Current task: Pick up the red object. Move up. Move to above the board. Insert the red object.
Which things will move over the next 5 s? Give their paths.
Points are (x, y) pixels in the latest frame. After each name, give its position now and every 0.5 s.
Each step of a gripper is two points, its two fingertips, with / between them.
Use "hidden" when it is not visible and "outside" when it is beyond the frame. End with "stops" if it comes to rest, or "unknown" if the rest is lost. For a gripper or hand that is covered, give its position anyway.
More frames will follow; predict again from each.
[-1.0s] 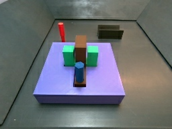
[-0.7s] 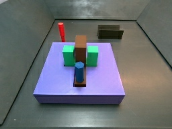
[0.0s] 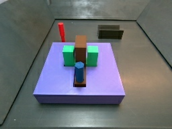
red peg: (62, 33) (62, 33) (62, 33) (62, 33) (62, 33) (62, 33) (61, 33) (61, 32) (62, 30) (60, 23) (56, 1)
gripper: (70, 5)/(50, 4) (67, 16)/(47, 15) (67, 21)/(47, 21) (69, 27)/(49, 27) (70, 30)/(51, 29) (70, 32)/(52, 31) (64, 32)/(56, 31) (65, 32)/(56, 32) (66, 32)/(57, 31) (65, 22)/(56, 22) outside

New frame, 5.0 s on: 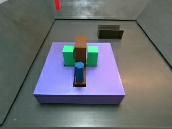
red peg: (56, 1) hidden hidden hidden (81, 2) (81, 15) (83, 28) (83, 32) (82, 33) (82, 33) (81, 37)
gripper: outside outside outside outside outside (88, 14)/(75, 13) (89, 27)/(78, 26) (89, 31)/(78, 30) (88, 31)/(77, 30) (87, 31)/(76, 30) (86, 35)/(75, 34)

